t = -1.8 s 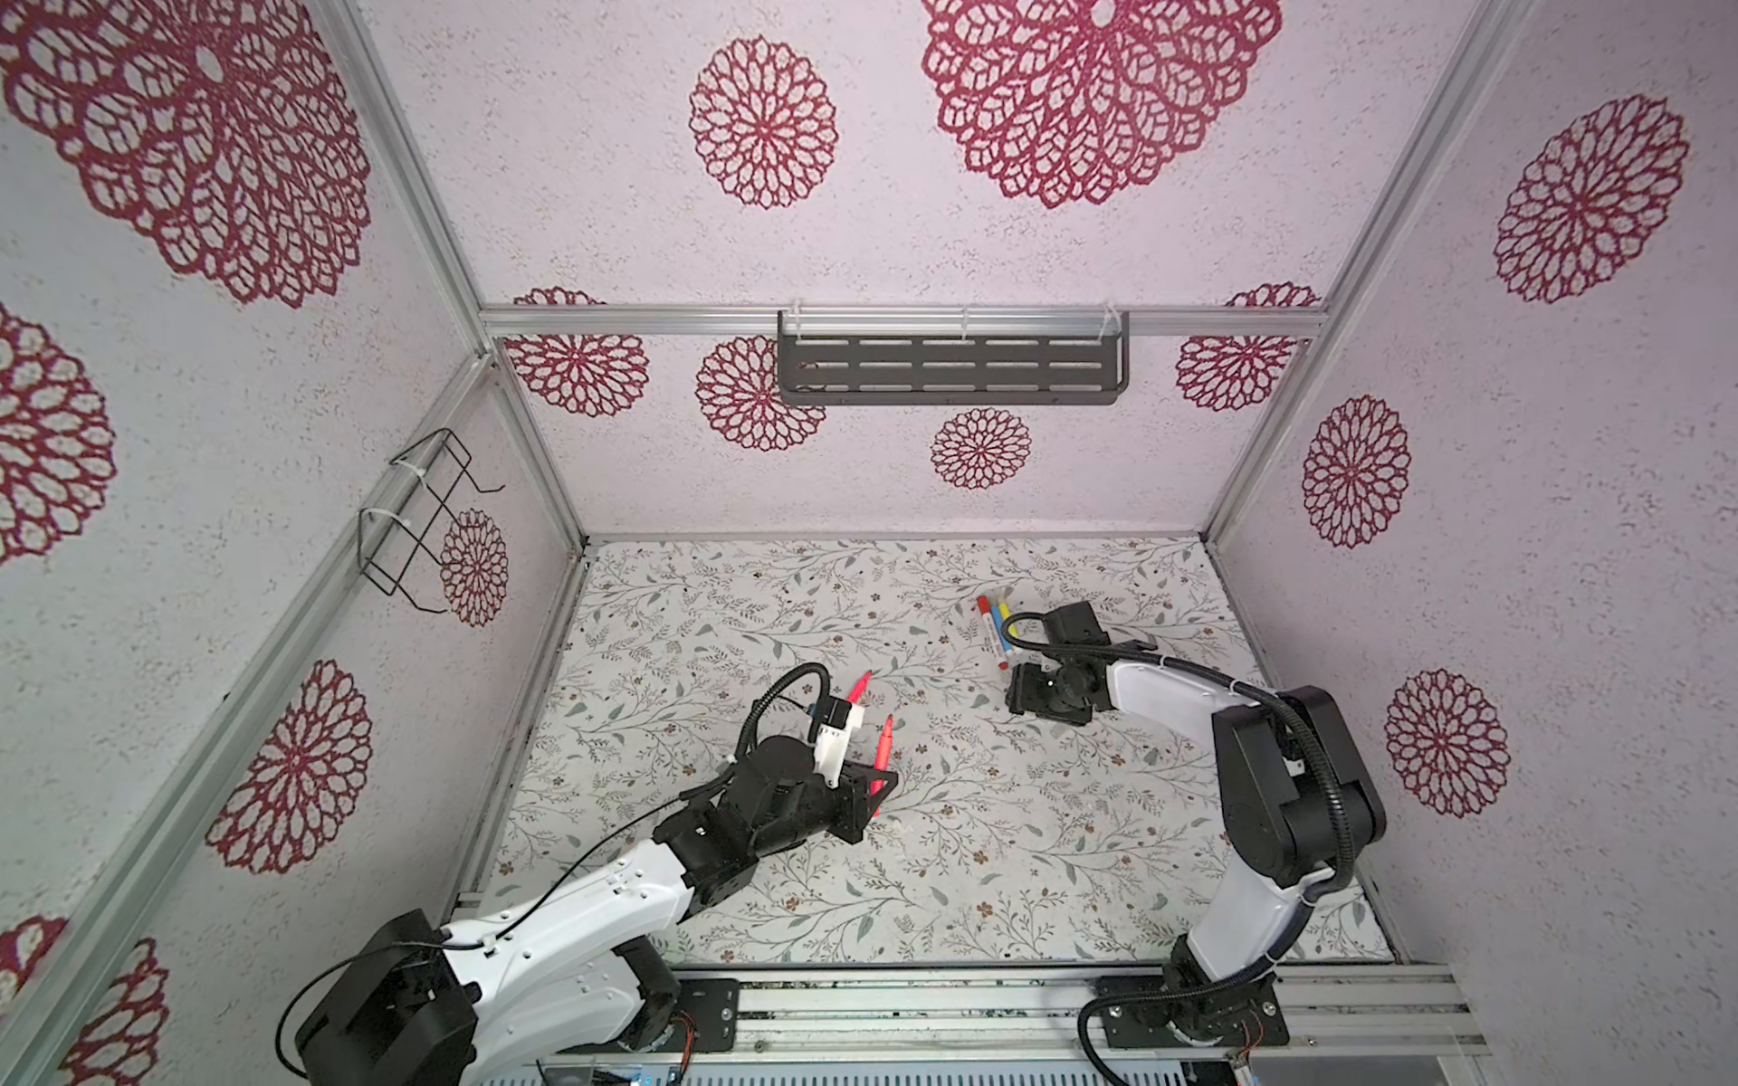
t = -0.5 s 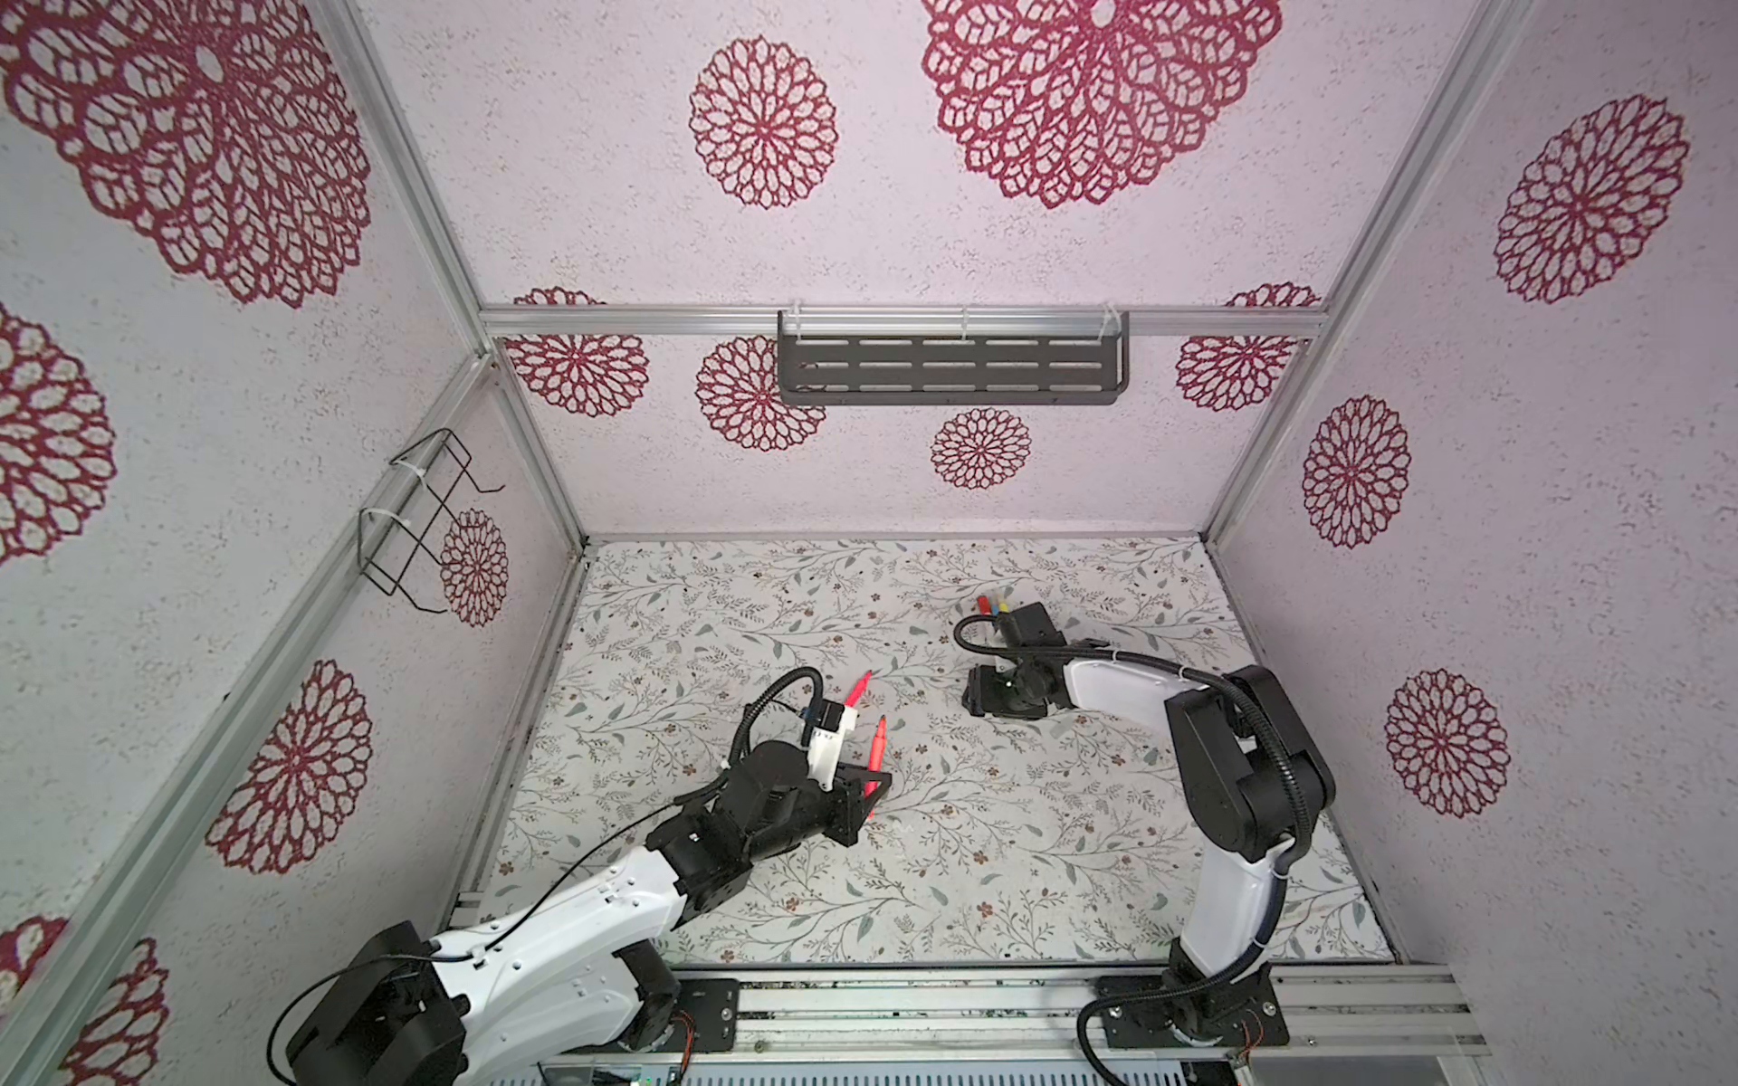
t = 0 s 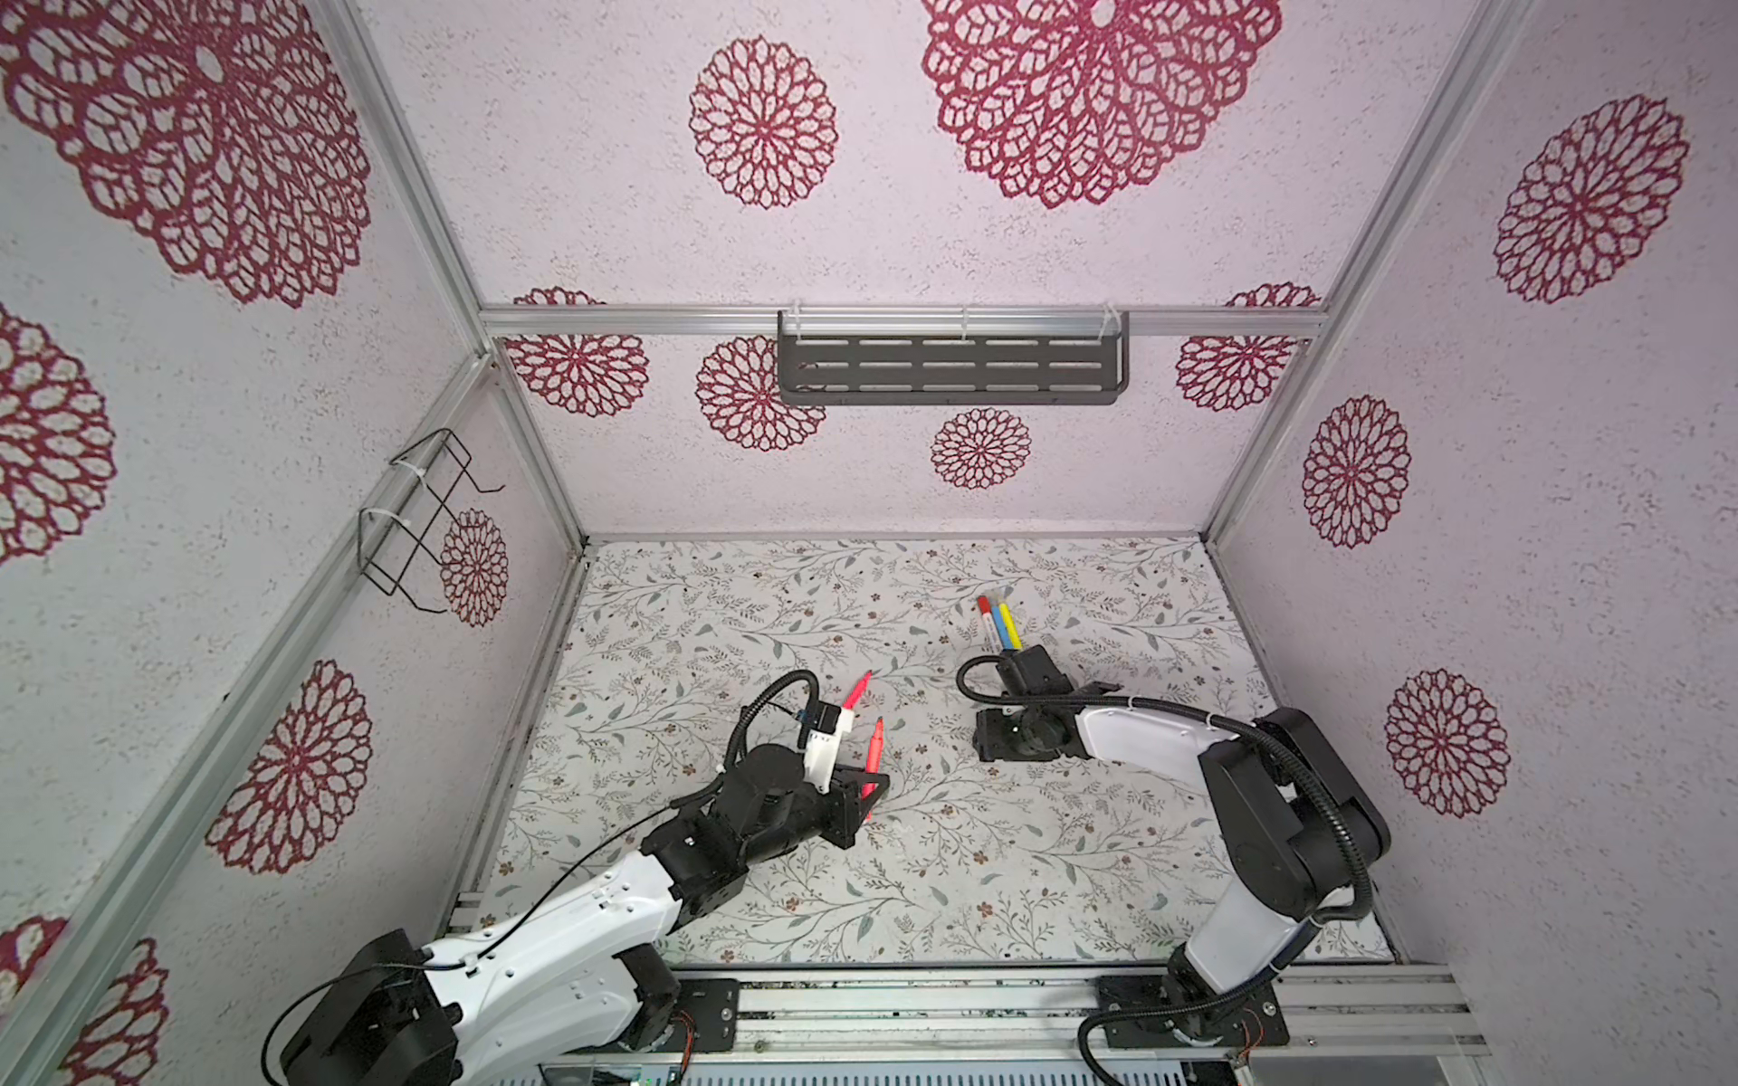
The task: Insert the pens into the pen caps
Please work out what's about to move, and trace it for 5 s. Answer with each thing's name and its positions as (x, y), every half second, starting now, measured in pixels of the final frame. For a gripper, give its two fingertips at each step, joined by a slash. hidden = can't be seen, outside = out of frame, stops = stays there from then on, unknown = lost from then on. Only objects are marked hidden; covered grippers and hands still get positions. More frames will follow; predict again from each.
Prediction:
clear pen cap: hidden hidden hidden hidden (961, 700) (942, 686) (921, 686) (909, 703) (902, 730) (904, 714) (907, 717)
robot's left gripper: (879, 779)/(887, 783) (878, 778)/(887, 782) (875, 781)/(884, 786) (875, 782)/(884, 786) (875, 782)/(884, 786) (894, 777)/(903, 780) (911, 781)/(919, 785) (910, 775)/(918, 779) stops
robot's right gripper: (976, 742)/(1012, 743) (993, 715)/(1031, 717) (1007, 722)/(1031, 723) (1011, 729)/(1026, 729) (985, 732)/(994, 732) (944, 679)/(949, 679) (915, 685)/(918, 685) (902, 699)/(905, 698) (893, 732)/(898, 727) (917, 754)/(927, 734) (898, 668)/(921, 649)

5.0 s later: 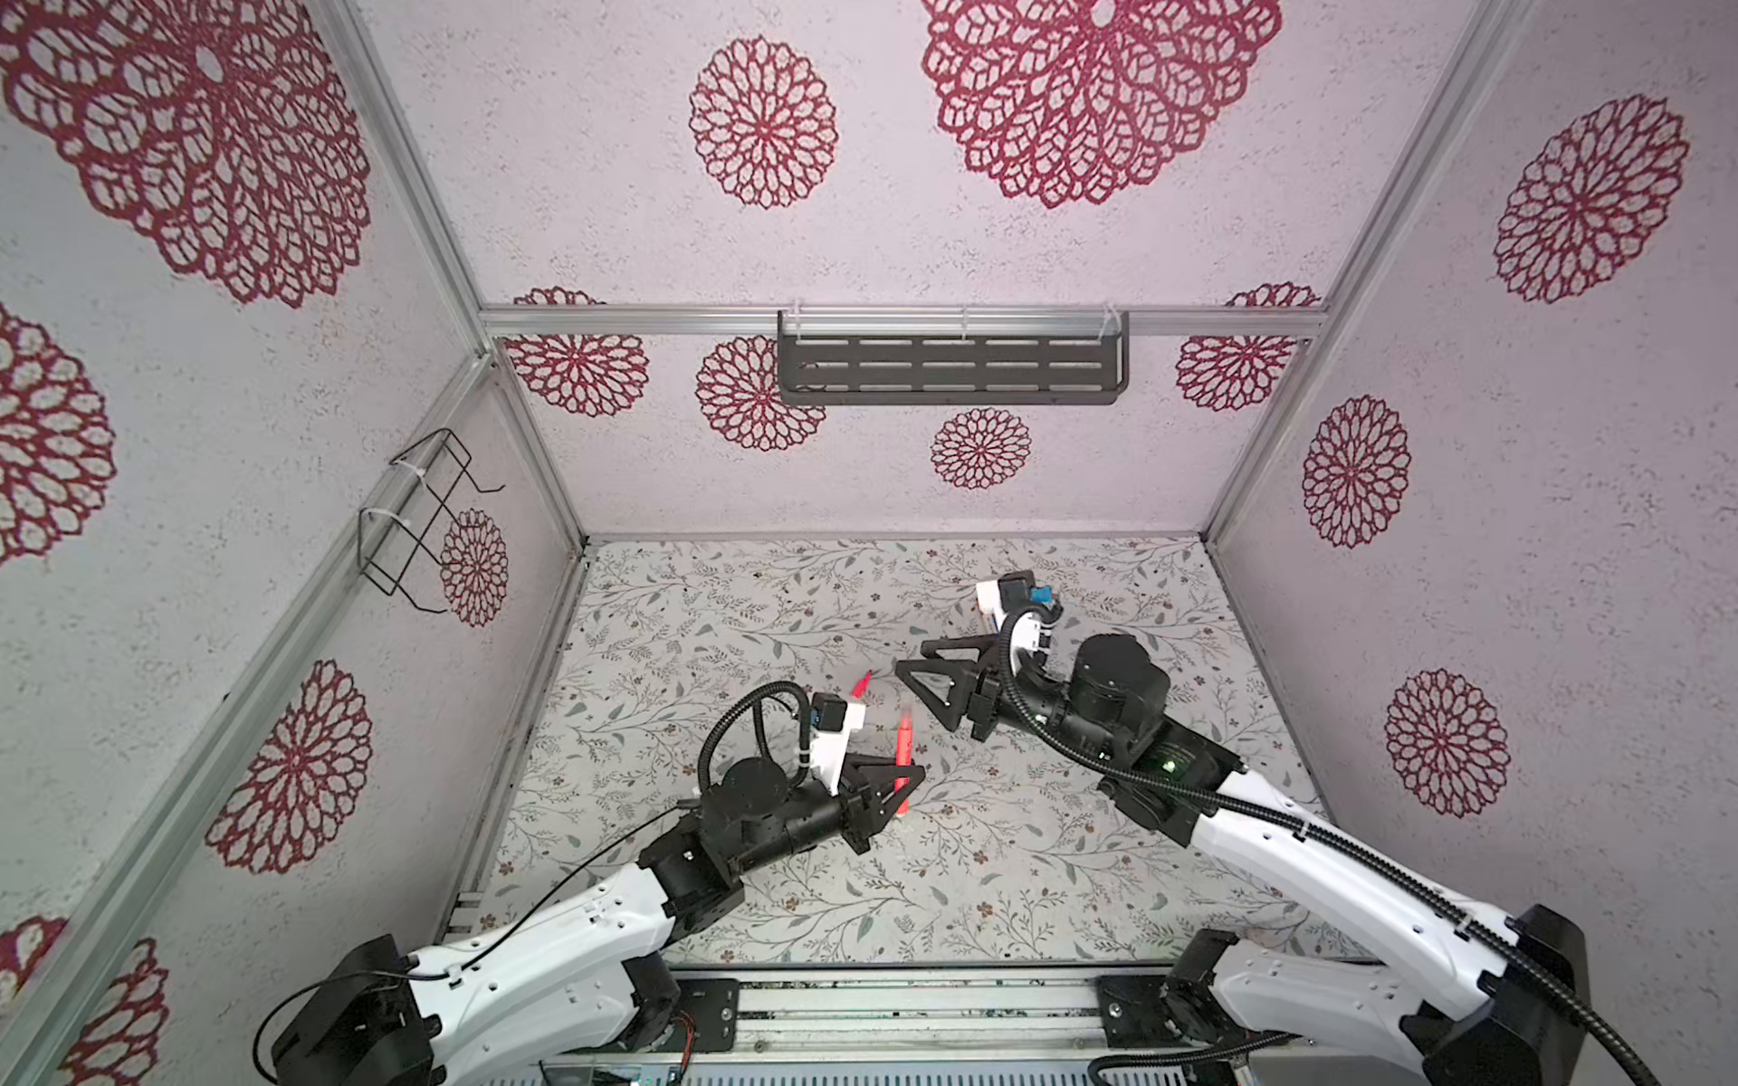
orange-red highlighter pen: (904, 763) (904, 766) (902, 776) (888, 794) (887, 800) (879, 794) (858, 736) (872, 752) (902, 726) (936, 689) (965, 659)
clear pen cap: (907, 717) (904, 719) (902, 730) (889, 748) (891, 754) (883, 748) (853, 692) (866, 706) (898, 702) (935, 694) (965, 685)
robot's left gripper: (915, 767)/(922, 773) (915, 766)/(922, 772) (910, 775)/(918, 781) (899, 794)/(906, 799) (898, 794)/(905, 799) (899, 799)/(903, 804) (869, 733)/(875, 736) (886, 749)/(894, 754) (885, 749)/(893, 754) (869, 739)/(901, 756) (823, 751)/(859, 763)
robot's right gripper: (898, 668)/(921, 649) (884, 692)/(895, 682) (886, 720)/(892, 717) (871, 742)/(879, 738) (875, 742)/(884, 739) (873, 745)/(880, 742) (950, 732)/(985, 711) (867, 736)/(901, 714) (860, 732)/(871, 725) (921, 671)/(930, 669) (948, 639)/(958, 639)

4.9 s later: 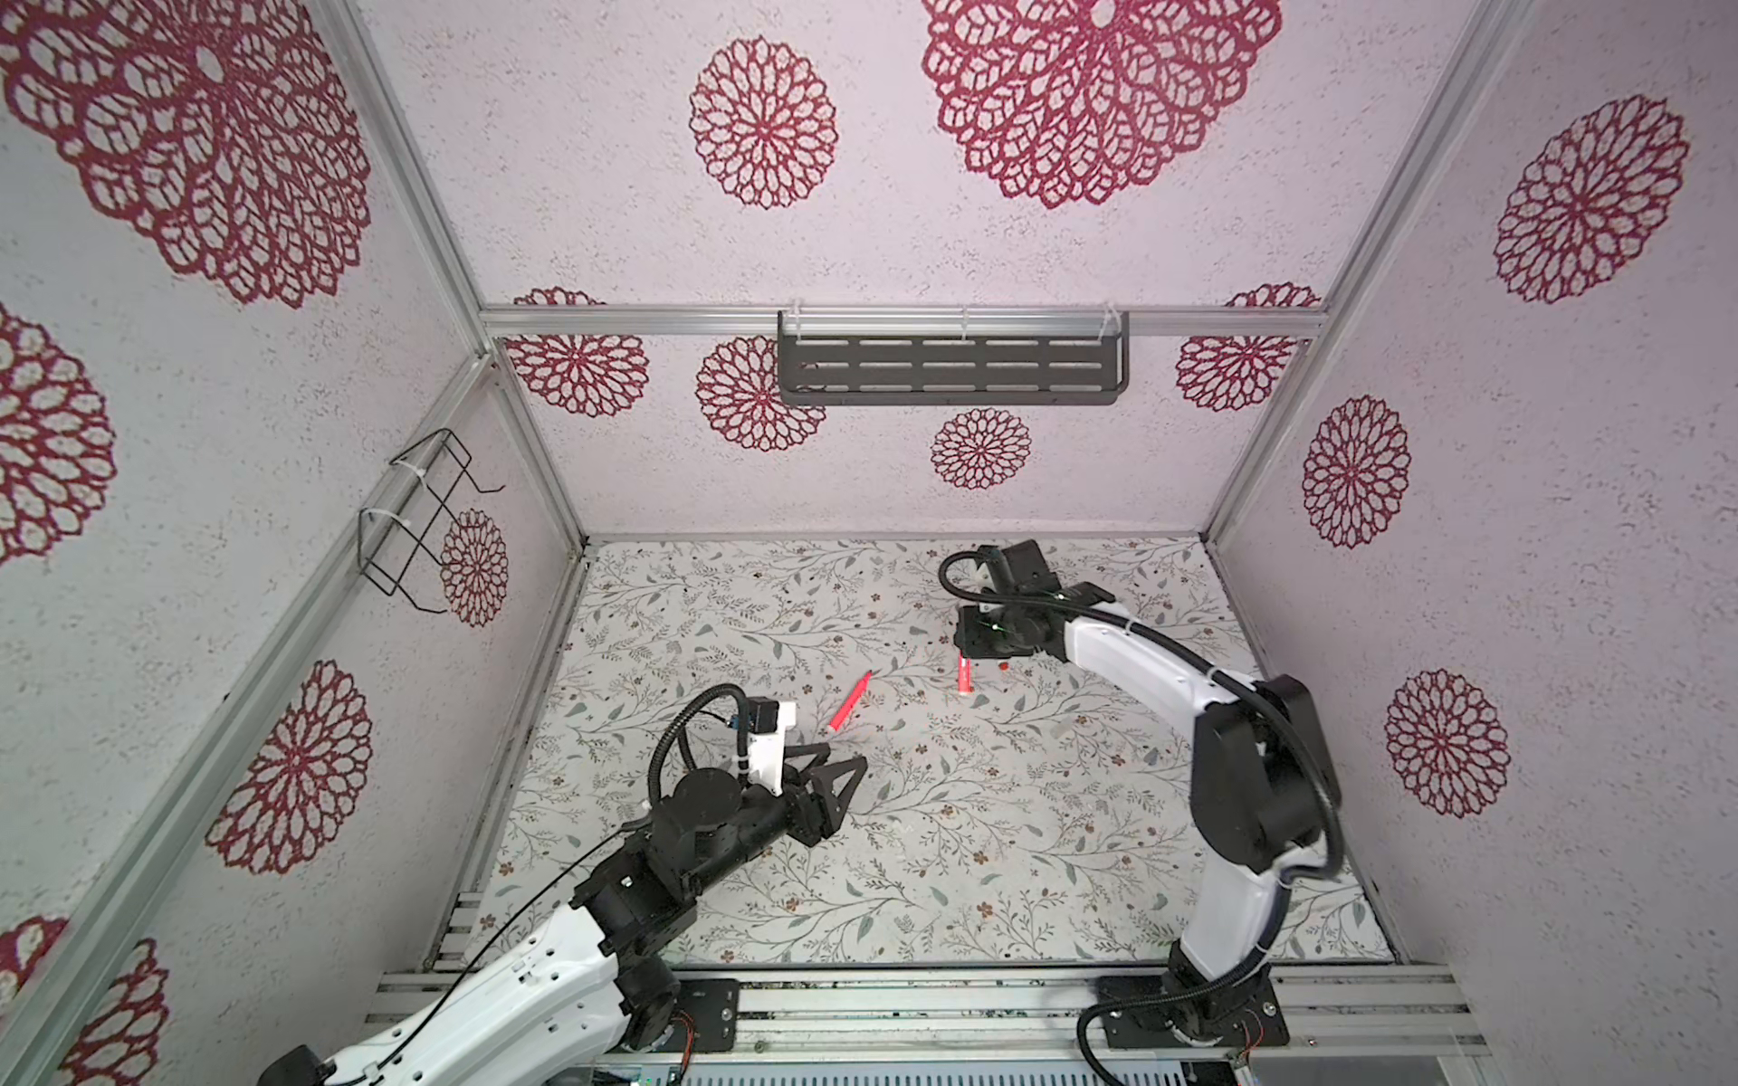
clear pen cap: (964, 687) (969, 679) (974, 672) (978, 671) (979, 671) (985, 670) (994, 669) stops
robot's left gripper: (830, 750)/(865, 764) (807, 758)/(844, 768) (805, 762)/(843, 771) (809, 759)/(849, 769) (805, 757)/(844, 766) (801, 755)/(841, 763) (798, 753)/(838, 761) (788, 730)/(832, 731) (814, 702)/(855, 704) (818, 710)/(852, 713) (841, 712)/(848, 715)
robot's right gripper: (957, 639)/(966, 639) (937, 639)/(946, 638) (963, 633)/(981, 629) (946, 616)/(968, 610) (948, 652)/(958, 649) (965, 658)/(973, 656) (977, 653)/(986, 651) (973, 616)/(1008, 614) (1018, 720)/(1055, 721) (1033, 751)/(1070, 754) (1033, 744)/(1070, 747)

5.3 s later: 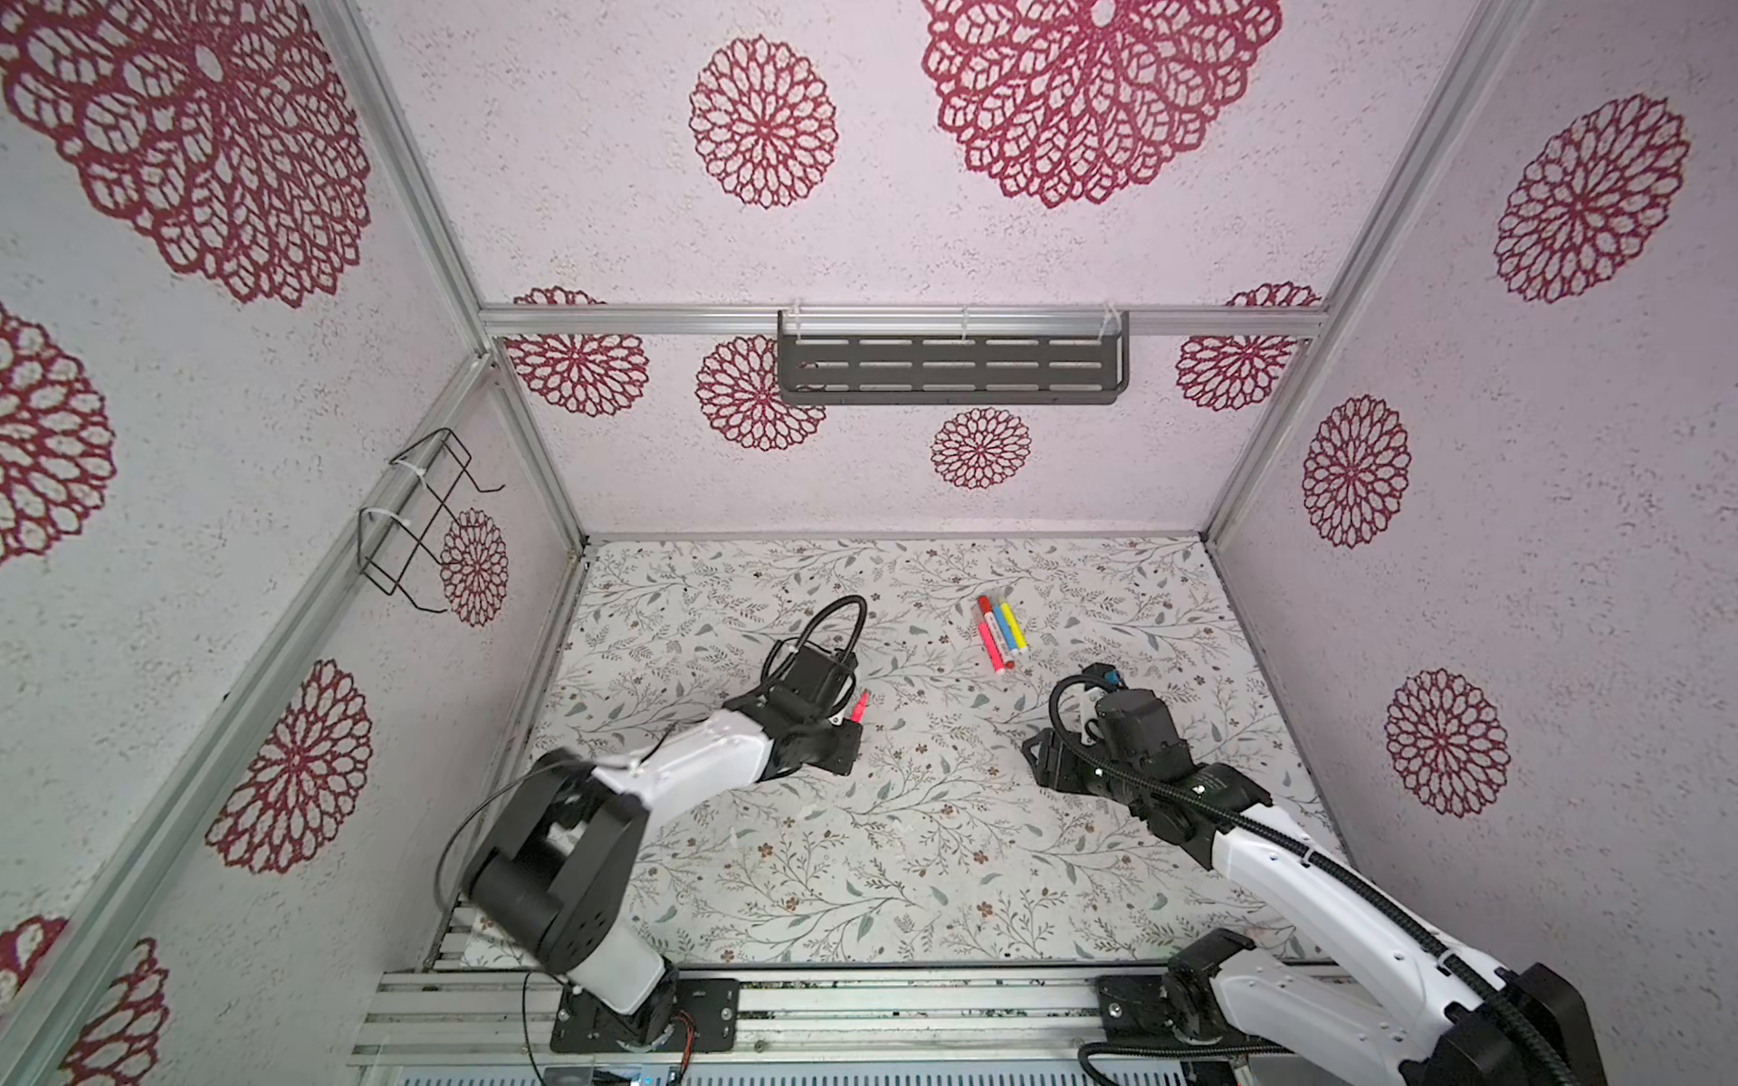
pink-red highlighter pen: (853, 719) (918, 741) (923, 738) (924, 735) (917, 732) (907, 732) (898, 741) (892, 747) (890, 746) (895, 751) (914, 753)
clear pen cap: hidden hidden hidden hidden hidden hidden hidden hidden hidden (988, 671) (952, 675)
robot's left gripper: (843, 743)/(850, 745) (910, 755)/(916, 758) (922, 755)/(929, 758) (928, 762)/(946, 772) (929, 758)/(937, 762) (915, 757)/(924, 761) (905, 773)/(915, 777) (896, 778)/(906, 783) (894, 776)/(904, 781) (899, 780)/(908, 785) (931, 780)/(939, 785)
robot's right gripper: (1023, 748)/(1063, 753) (936, 748)/(956, 748) (918, 729)/(925, 729) (910, 732)/(914, 731) (909, 730)/(913, 729) (990, 677)/(1022, 690) (1056, 696)/(1081, 706) (1058, 713)/(1079, 721) (1058, 719)/(1069, 723) (1005, 678)/(1011, 680) (947, 667)/(949, 667)

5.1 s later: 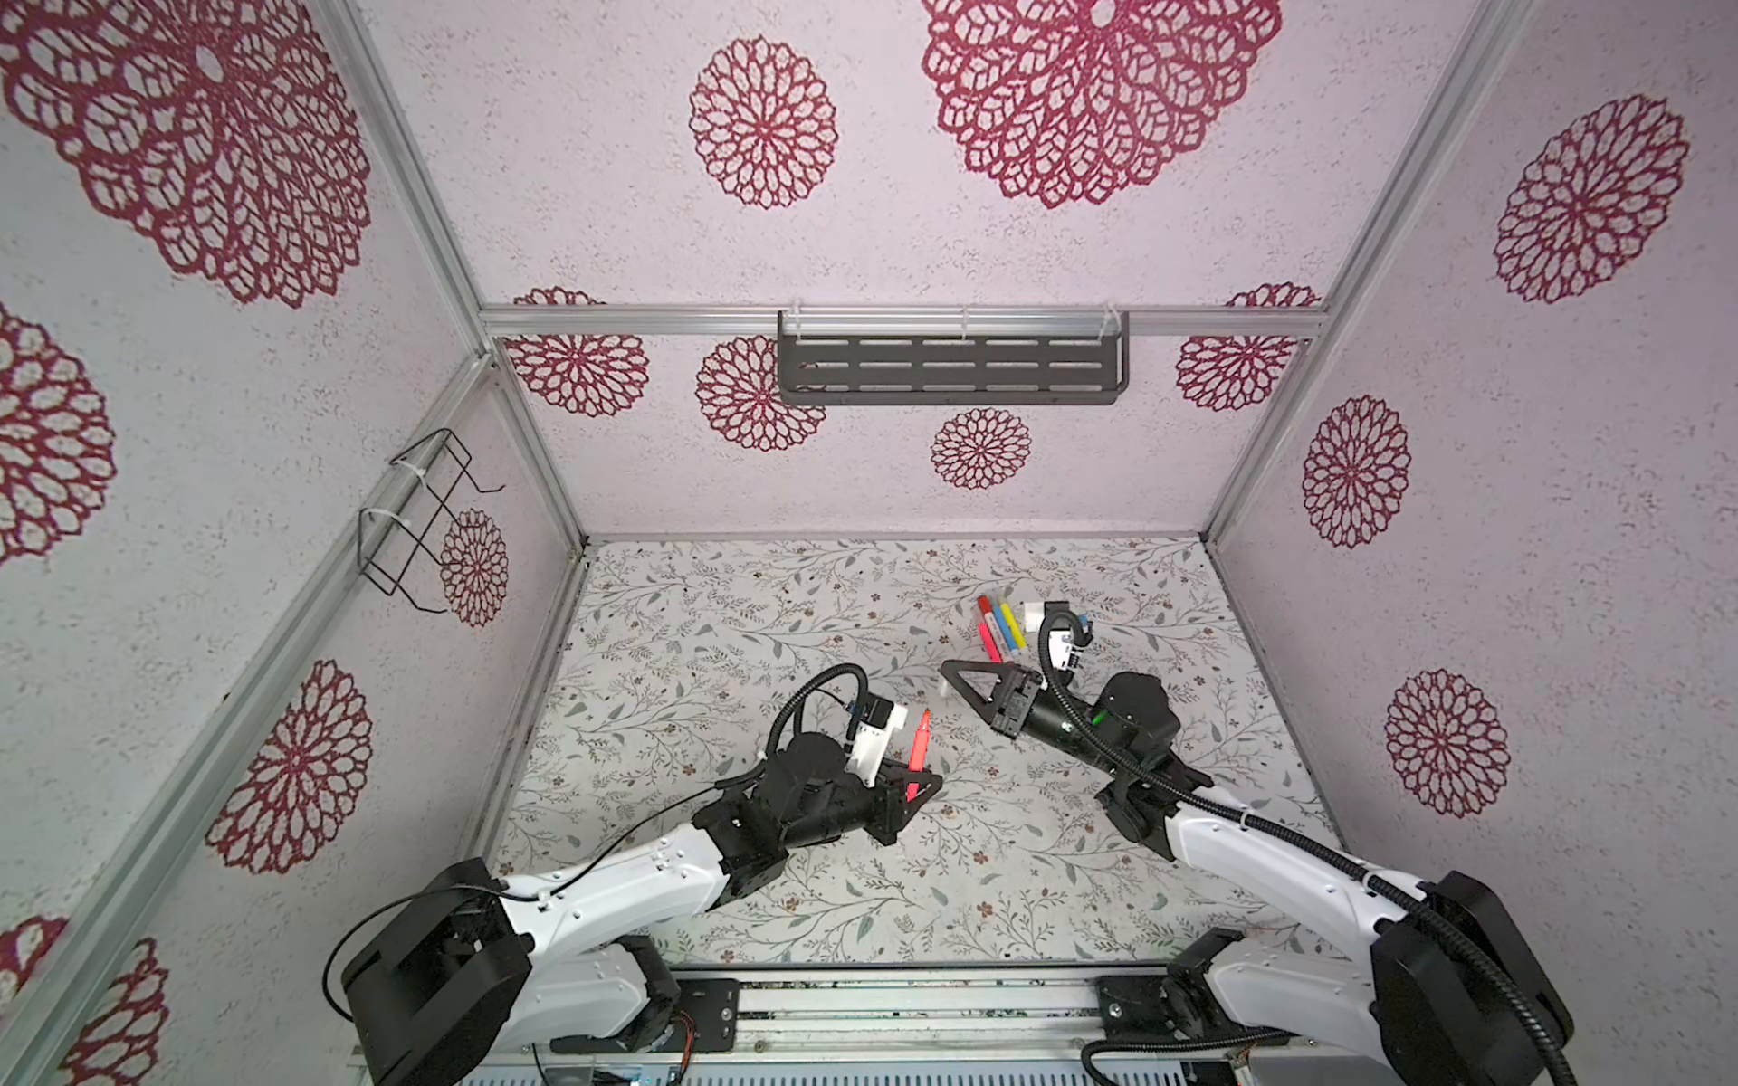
pink-red highlighter pen: (918, 752) (918, 749) (912, 751) (912, 758) (916, 754) (921, 747) (921, 749) (904, 768) (891, 785) (887, 757) (885, 746)
clear pen cap: (942, 676) (931, 679) (922, 690) (920, 705) (921, 715) (926, 707) (926, 711) (912, 730) (902, 749) (894, 718) (891, 707)
robot's left gripper: (933, 779)/(941, 784) (933, 777)/(941, 782) (931, 773)/(939, 778) (928, 777)/(935, 782) (938, 763)/(945, 769) (942, 767)/(950, 773) (940, 766)/(948, 772) (918, 785)/(927, 790) (909, 803)/(915, 808) (910, 767)/(918, 773) (907, 760)/(916, 767)
robot's right gripper: (944, 667)/(945, 666) (932, 671)/(933, 670) (921, 679)/(922, 678) (919, 704)/(920, 702) (914, 741)/(921, 726) (931, 665)/(945, 652) (915, 688)/(918, 685) (898, 722)/(904, 721) (891, 741)/(899, 738) (935, 722)/(956, 709) (880, 741)/(896, 731)

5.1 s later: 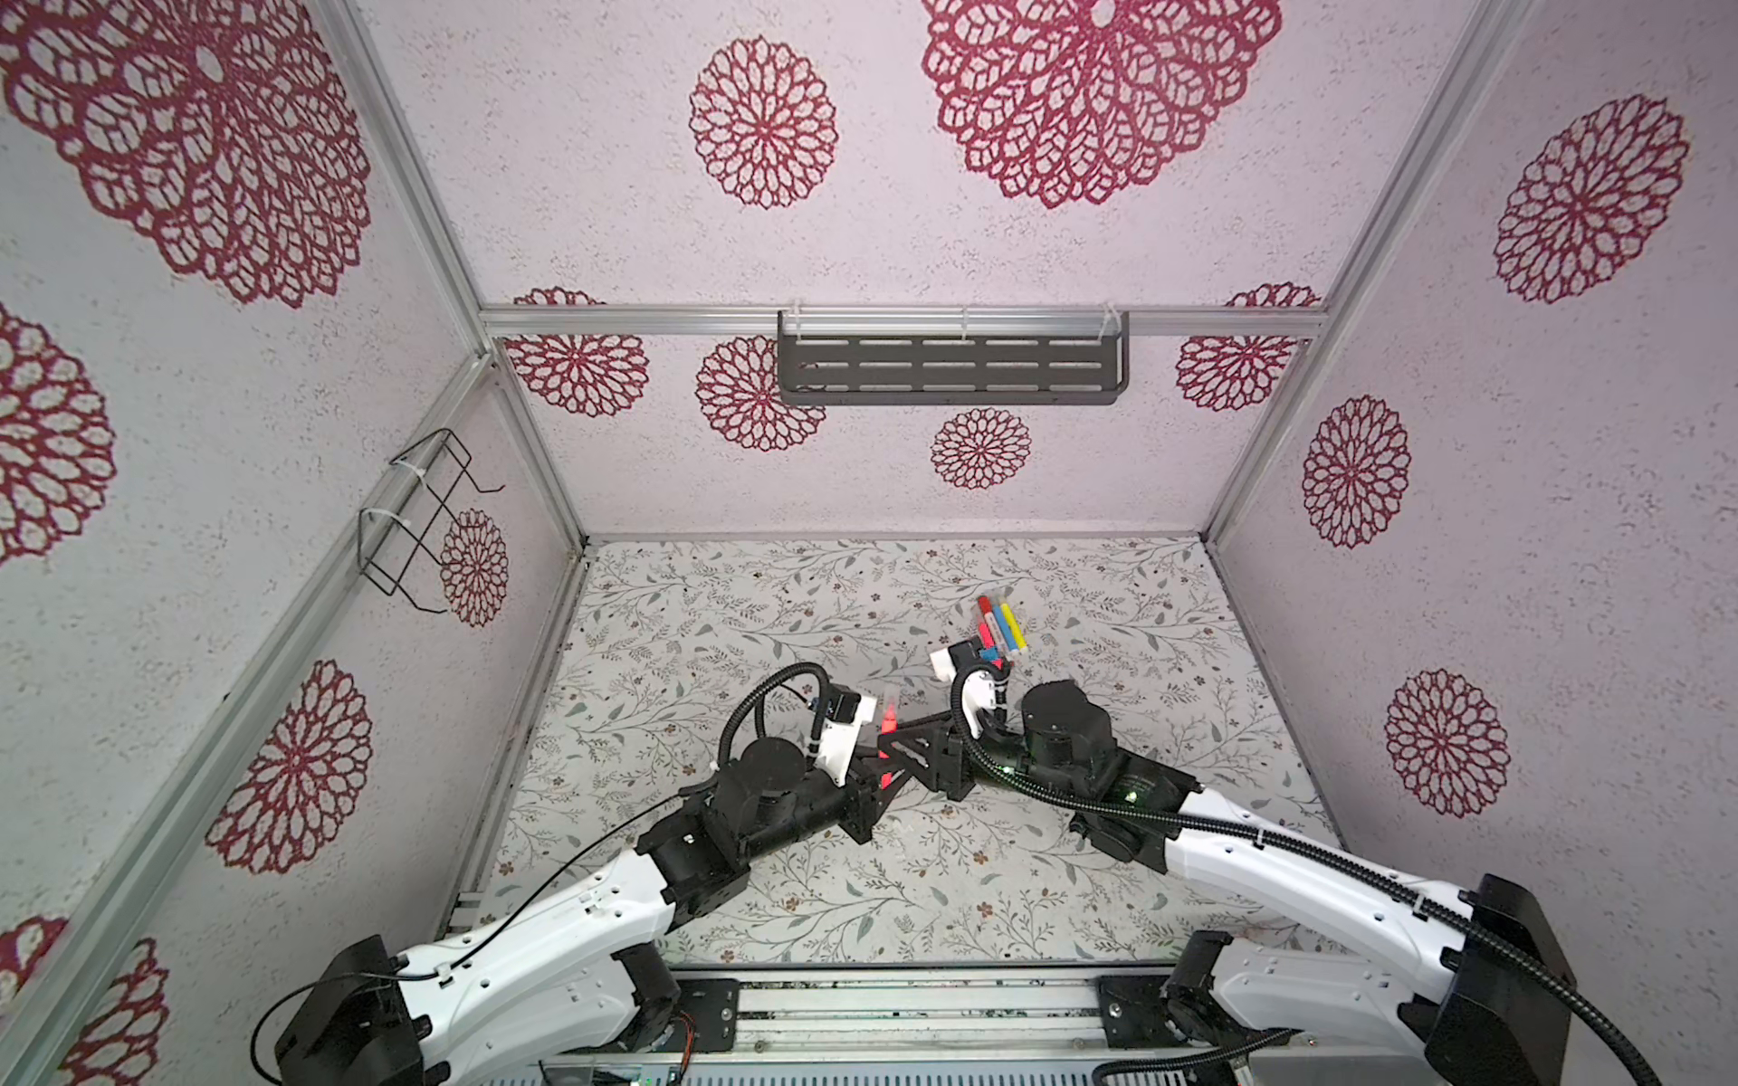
pink-red highlighter pen: (885, 747) (917, 711) (961, 660) (941, 647) (980, 649) stops
clear pen cap: (891, 709) (919, 701) (959, 687) (947, 673) (988, 673) stops
robot's left gripper: (908, 760)/(916, 766) (890, 751)/(928, 774) (790, 742)/(854, 756) (736, 752)/(803, 755) (736, 755)/(804, 759) (673, 754)/(750, 742) (579, 768)/(664, 732) (588, 782)/(666, 751) (578, 769)/(654, 738) (584, 748)/(658, 720) (566, 749)/(639, 714)
robot's right gripper: (879, 741)/(892, 732) (894, 728)/(900, 726) (955, 638)/(963, 638) (926, 631)/(934, 629) (968, 636)/(989, 628) (978, 614)/(1012, 605) (1128, 703)/(1211, 716) (1158, 747)/(1241, 774) (1152, 757)/(1233, 782) (1171, 747)/(1250, 778) (1175, 717)/(1252, 749)

